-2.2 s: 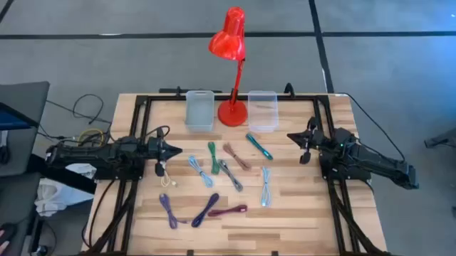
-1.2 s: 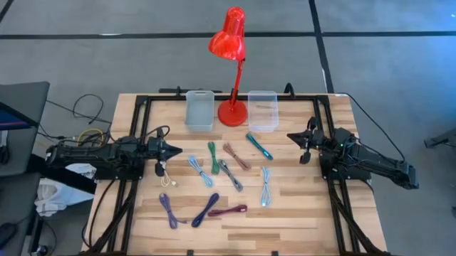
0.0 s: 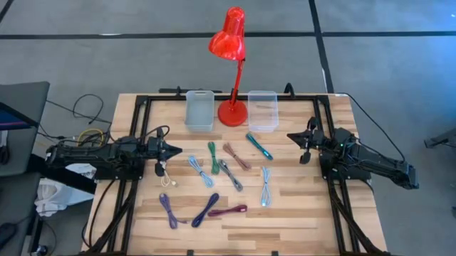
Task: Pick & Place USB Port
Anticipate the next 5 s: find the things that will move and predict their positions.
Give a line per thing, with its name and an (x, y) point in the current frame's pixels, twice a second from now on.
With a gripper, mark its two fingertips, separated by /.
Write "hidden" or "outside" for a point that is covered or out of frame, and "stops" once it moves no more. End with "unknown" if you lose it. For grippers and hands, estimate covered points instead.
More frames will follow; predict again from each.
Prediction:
robot's left gripper: (182, 150)/(182, 151) (182, 150)/(182, 151) (182, 150)/(182, 151) (182, 150)/(182, 151) (182, 149)/(182, 150) (184, 139)/(184, 140) (192, 135)/(192, 136) stops
robot's right gripper: (287, 134)/(287, 134) (287, 134)/(287, 134) (287, 134)/(287, 134) (287, 134)/(287, 134) (287, 134)/(287, 134) (291, 129)/(291, 129) (288, 125)/(288, 125) (280, 130)/(280, 130) (273, 133)/(273, 133) (263, 140)/(264, 138) (260, 146)/(263, 140)

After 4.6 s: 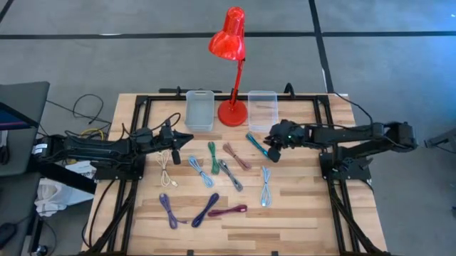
teal USB cable: (259, 146) (259, 146) (259, 146) (259, 147) (258, 146) (258, 136) (262, 116) (265, 105) stops
robot's right gripper: (263, 141)/(264, 139) (258, 148)/(262, 141) (253, 152)/(258, 145) (255, 149)/(257, 146) (256, 147)/(256, 147) (254, 138)/(254, 137) (261, 117)/(261, 116) (263, 104)/(263, 103) (257, 103)/(257, 103) (262, 106)/(262, 106) (262, 107)/(263, 106)

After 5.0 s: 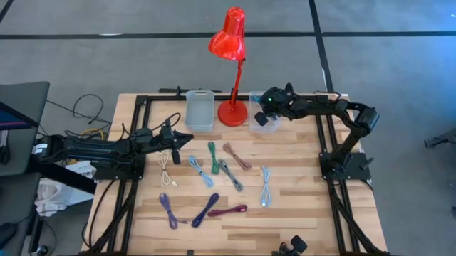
robot's left gripper: (194, 136)/(194, 137) (194, 136)/(194, 137) (194, 136)/(194, 137) (194, 136)/(194, 137) (194, 136)/(194, 137) (194, 136)/(194, 137) (194, 136)/(194, 137) (195, 144)/(195, 145) (195, 144)/(195, 145) (195, 149)/(195, 150) (195, 149)/(195, 150)
robot's right gripper: (262, 107)/(263, 106) (260, 107)/(262, 105) (253, 105)/(254, 103) (259, 124)/(260, 121) (263, 146)/(263, 143) (268, 166)/(268, 163) (270, 185)/(271, 182) (267, 193)/(271, 189) (259, 190)/(266, 184) stops

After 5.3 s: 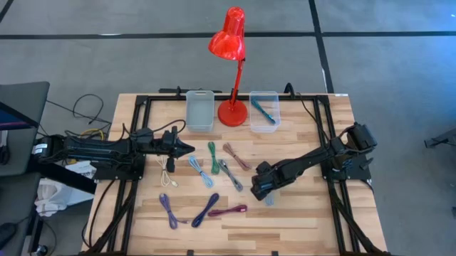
light blue USB cable: (266, 186) (264, 183) (242, 168) (224, 162) (209, 159) (204, 158) (200, 157) (198, 155) (198, 149) (194, 127) (195, 115)
robot's left gripper: (195, 149)/(195, 150) (195, 149)/(195, 150) (195, 147)/(195, 148) (195, 144)/(195, 150) (199, 148)/(198, 156) (200, 148)/(199, 157) (199, 150)/(199, 153) (199, 151)/(199, 152) (199, 143)/(199, 144) (194, 123)/(194, 123) (194, 111)/(194, 111)
robot's right gripper: (264, 187)/(267, 184) (264, 183)/(265, 183) (241, 167)/(241, 167) (228, 160)/(228, 160) (208, 159)/(208, 159) (197, 159)/(197, 159) (197, 155)/(197, 155) (197, 154)/(197, 154) (203, 156)/(203, 154) (217, 162)/(218, 159) (233, 158)/(234, 155)

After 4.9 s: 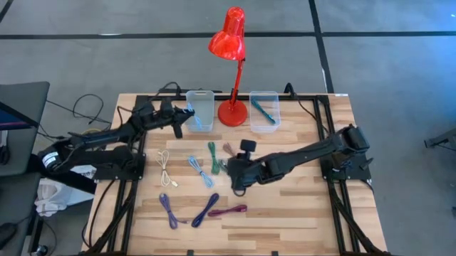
light blue USB cable: (195, 116) (195, 112) (196, 108) (196, 107) (195, 106) (196, 107) (197, 110) stops
robot's left gripper: (195, 112)/(195, 112) (194, 106)/(194, 107) (201, 103)/(201, 103) (196, 102)/(197, 103) (194, 100)/(195, 101) (194, 101)/(197, 103) (198, 98)/(201, 102) (207, 110)/(208, 114) (212, 131)/(212, 135) (220, 146)/(219, 152) (226, 144)/(225, 151)
robot's right gripper: (231, 160)/(232, 157) (249, 155)/(250, 153) (271, 157)/(272, 154) (278, 159)/(280, 157) (279, 158)/(280, 156) (279, 158)/(280, 156) (279, 157)/(281, 155) (278, 157)/(280, 155) (277, 162)/(278, 160) (275, 158)/(277, 155) (275, 157)/(277, 155)

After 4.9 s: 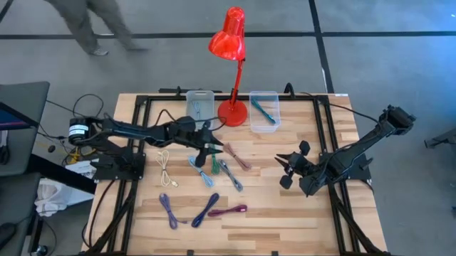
pinkish brown USB cable: (237, 157) (237, 157) (237, 157) (237, 157) (237, 157) (237, 157) (237, 157) (237, 157) (237, 157) (239, 156) (242, 145)
robot's left gripper: (224, 146)/(223, 152) (227, 146)/(226, 154) (228, 148)/(227, 156) (233, 148)/(232, 154) (234, 148)/(233, 155) (235, 147)/(234, 154) (236, 147)/(234, 153) (235, 148)/(234, 154) (234, 150)/(233, 157) (234, 153)/(233, 157) (238, 145)/(238, 145)
robot's right gripper: (275, 157)/(277, 155) (275, 157)/(276, 154) (275, 153)/(276, 151) (275, 153)/(277, 151) (277, 157)/(279, 154) (286, 159)/(287, 157) (286, 150)/(287, 147) (283, 145)/(284, 143) (282, 141)/(283, 139) stops

